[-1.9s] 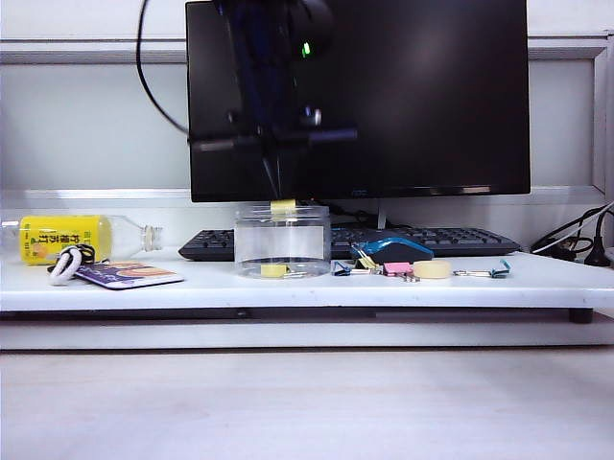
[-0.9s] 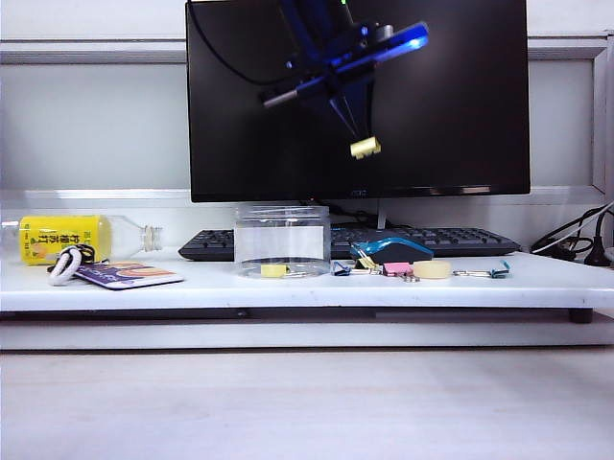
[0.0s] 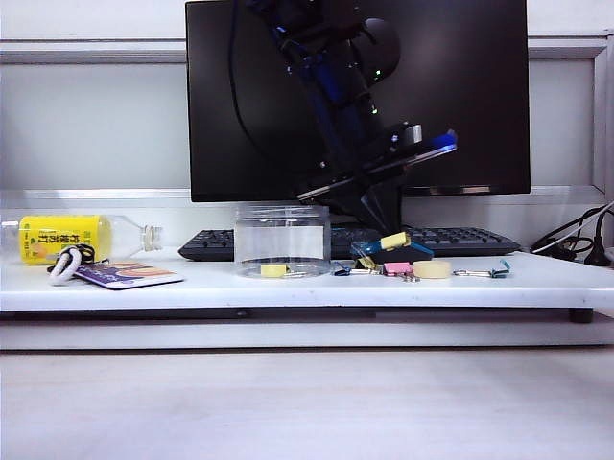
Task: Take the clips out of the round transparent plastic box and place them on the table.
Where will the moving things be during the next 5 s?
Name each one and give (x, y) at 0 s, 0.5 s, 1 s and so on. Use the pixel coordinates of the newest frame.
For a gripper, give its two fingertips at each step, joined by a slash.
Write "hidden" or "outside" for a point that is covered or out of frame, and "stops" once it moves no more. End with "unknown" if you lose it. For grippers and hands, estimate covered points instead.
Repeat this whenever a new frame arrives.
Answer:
yellow binder clip: (394, 241) (400, 257) (402, 263) stops
yellow binder clip: (275, 271) (275, 271) (275, 271) (275, 271) (275, 271) (275, 271) (276, 272) (276, 272) (267, 268) (266, 258) (288, 258)
robot's left gripper: (403, 243)/(405, 242) (400, 240)/(414, 237) (393, 218)/(404, 215) (280, 152)/(291, 150) (281, 208)/(292, 208) (286, 236)/(297, 236) (283, 236)/(294, 236) (286, 259)/(298, 259) (286, 272)/(298, 271) (292, 271)/(295, 271) (290, 221)/(292, 221)

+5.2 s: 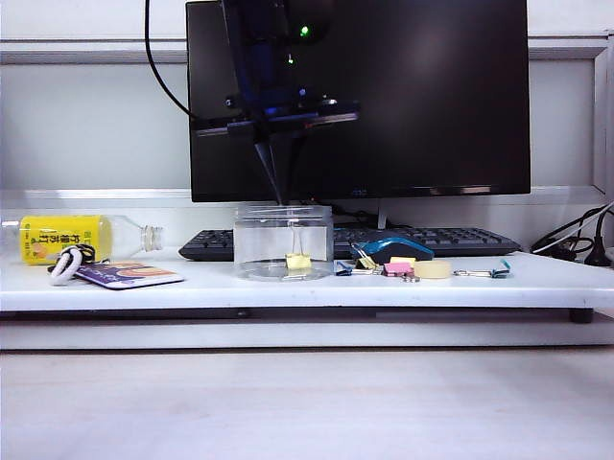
yellow binder clip: (298, 259) (301, 264) (301, 264) (296, 266) (286, 267) (285, 266) (285, 266) (286, 268) (286, 269) (288, 269) (291, 268)
robot's left gripper: (284, 207)/(286, 207) (283, 211)/(289, 211) (283, 254)/(294, 254) (288, 258)/(314, 255) (269, 263)/(293, 267) (269, 249)/(291, 252) (274, 243)/(295, 245) (278, 261)/(297, 263) (278, 272)/(297, 274) (290, 269)/(298, 270) (290, 266)/(297, 266)

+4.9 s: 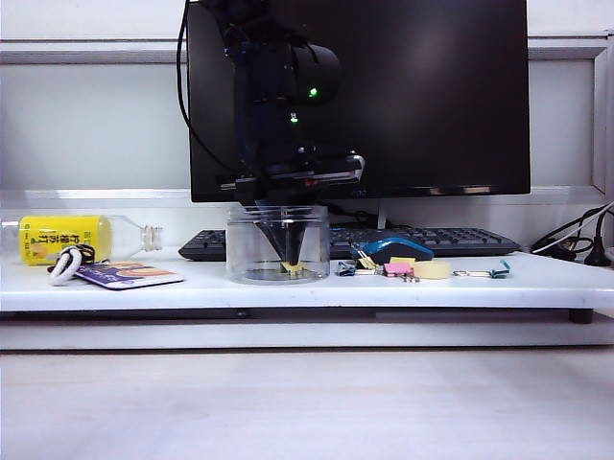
yellow binder clip: (292, 268) (291, 267) (296, 267) (300, 267) (300, 267) (287, 265) (273, 264) (273, 264) (273, 264) (273, 264) (282, 263)
round transparent plastic box: (278, 244) (280, 244) (285, 245) (290, 245) (289, 244) (276, 243) (263, 242) (263, 242) (263, 242) (263, 242) (272, 242)
robot's left gripper: (292, 265)/(296, 266) (282, 258)/(298, 258) (268, 260)/(302, 258) (281, 263)/(314, 256) (286, 262)/(317, 255) (260, 258)/(291, 250) (255, 237)/(287, 231) (257, 238)/(289, 232) (260, 238)/(290, 231) (255, 254)/(283, 248) (267, 269)/(292, 262)
robot's right gripper: outside outside outside outside outside outside outside (588, 26)/outside (499, 1)/(535, 44) (498, 9)/(535, 50) (499, 14)/(536, 54)

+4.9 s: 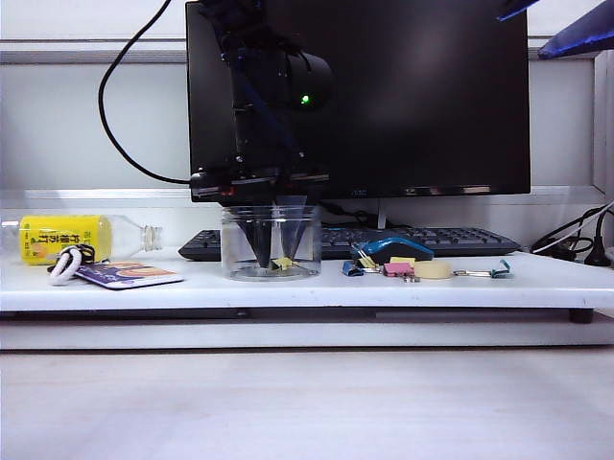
yellow binder clip: (282, 264) (286, 263) (290, 263) (301, 221) (273, 180) (192, 175) (186, 225) (186, 260) (190, 263) stops
round transparent plastic box: (272, 242) (274, 242) (277, 242) (288, 242) stops
robot's left gripper: (267, 269)/(292, 262) (271, 269)/(296, 260) (277, 271)/(294, 265) (293, 264)/(307, 258) (259, 179)/(276, 174) (179, 172)/(198, 171) (187, 214)/(205, 215) (189, 252)/(206, 254) (175, 198)/(214, 201) outside outside
robot's right gripper: (499, 14)/(536, 54) (499, 15)/(536, 54) (499, 15)/(536, 55) (499, 15)/(536, 55) (493, 35)/(530, 73) (492, 32)/(529, 70) (490, 29)/(527, 67) (490, 30)/(526, 68) (490, 36)/(526, 72) outside/(529, 29) outside

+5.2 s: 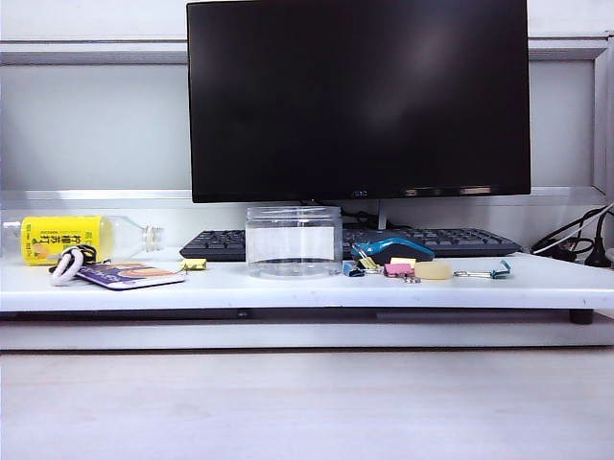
robot's right gripper: outside (595, 68)/outside (589, 58)/outside (594, 77)/(594, 77) (612, 116)/(612, 116) (605, 138)/(605, 138) outside outside outside outside outside

